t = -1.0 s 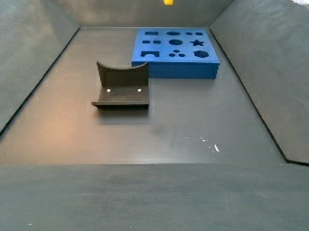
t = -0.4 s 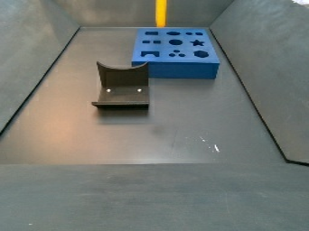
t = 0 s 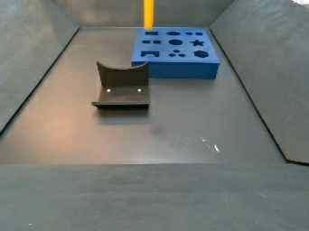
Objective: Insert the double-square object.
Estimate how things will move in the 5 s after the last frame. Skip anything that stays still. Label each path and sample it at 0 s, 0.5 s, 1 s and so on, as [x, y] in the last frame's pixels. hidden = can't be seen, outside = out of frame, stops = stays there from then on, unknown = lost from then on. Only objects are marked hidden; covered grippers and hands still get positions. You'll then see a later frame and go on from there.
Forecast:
yellow double-square peg: [149, 9] [139, 7] [143, 9] [146, 12] [148, 13] [150, 15] [151, 15] [153, 16] [154, 17] [153, 18] [152, 19]

